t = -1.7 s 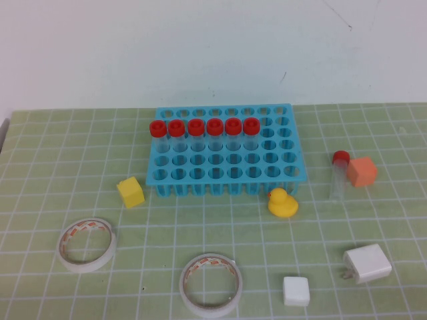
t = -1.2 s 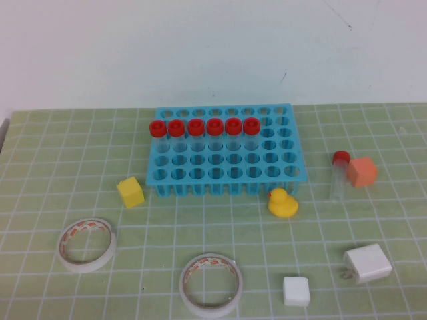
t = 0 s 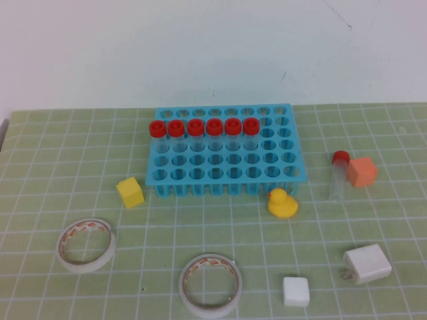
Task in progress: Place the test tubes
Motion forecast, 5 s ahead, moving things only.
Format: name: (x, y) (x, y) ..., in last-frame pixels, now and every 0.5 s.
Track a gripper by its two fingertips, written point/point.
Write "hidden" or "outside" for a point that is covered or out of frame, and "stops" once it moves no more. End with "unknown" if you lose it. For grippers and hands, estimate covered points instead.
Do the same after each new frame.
clear test tube with red cap: (339, 176) (339, 176) (339, 176) (339, 176) (339, 176) (337, 175) (332, 167) (356, 61) (347, 38) (318, 122) (287, 152)
left gripper: outside outside (48, 282)/(55, 285) (48, 280)/(56, 283) (49, 278)/(57, 281) (49, 278)/(57, 281) (49, 278)/(57, 281) (51, 275)/(59, 279) (54, 273)/(62, 276) (70, 255)/(79, 258) (89, 196)/(99, 204)
right gripper: outside outside outside (324, 160)/(347, 155) (322, 167)/(348, 167) (324, 177)/(346, 178) (325, 172)/(340, 171) (348, 85)/(366, 76) (336, 69)/(359, 58) (304, 157)/(331, 143) (273, 194)/(301, 173)

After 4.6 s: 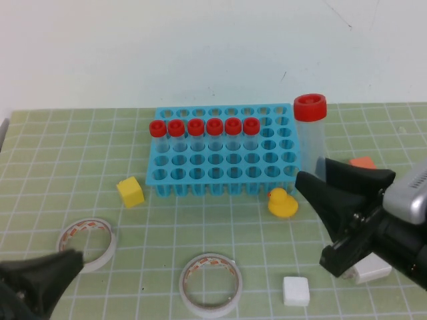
clear test tube with red cap: (312, 142) (282, 155) (261, 172) (243, 188) (233, 198) (227, 206) (225, 207) (226, 207) (225, 207) (225, 205) (190, 179)
left gripper: (73, 250)/(83, 254) (97, 195)/(107, 203) (137, 191)/(147, 199) (181, 174)/(197, 189) (202, 156)/(237, 185) (220, 151)/(260, 186) (222, 153)/(255, 181) (230, 163)/(270, 199) (234, 169)/(256, 186) (236, 167)/(258, 184) (196, 133)/(221, 153)
right gripper: (297, 178)/(325, 163) (269, 198)/(297, 177) (249, 216)/(276, 193) (232, 231)/(259, 207) (224, 241)/(248, 218) (219, 249)/(242, 225) (218, 251)/(241, 228) (218, 251)/(242, 228) (218, 251)/(241, 227) (222, 240)/(254, 196) (312, 236)/(330, 202)

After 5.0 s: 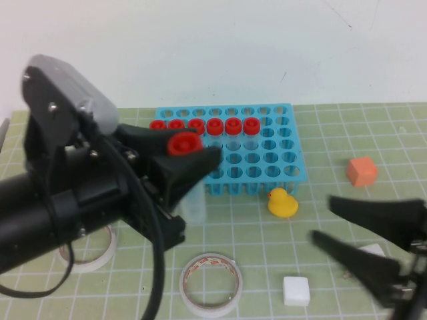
clear test tube with red cap: (190, 179) (109, 132) (91, 148) (88, 152) (92, 155) (116, 160) (145, 139) (225, 115) (260, 96) (263, 106) (266, 117)
left gripper: (196, 133)/(221, 153) (107, 85)/(138, 104) (85, 101)/(117, 119) (81, 106)/(113, 124) (86, 112)/(117, 127) (114, 126)/(141, 136) (144, 111)/(167, 116) (222, 87)/(244, 98) (258, 71)/(278, 79) (261, 82)/(281, 91) (265, 94)/(284, 102)

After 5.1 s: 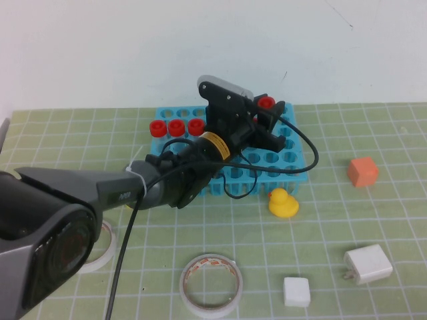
clear test tube with red cap: (266, 119) (269, 127) (268, 137) stops
left gripper: (266, 96)/(284, 105) (269, 106)/(286, 115) (254, 100)/(278, 104) outside outside outside (24, 186)/(35, 193) outside outside outside outside

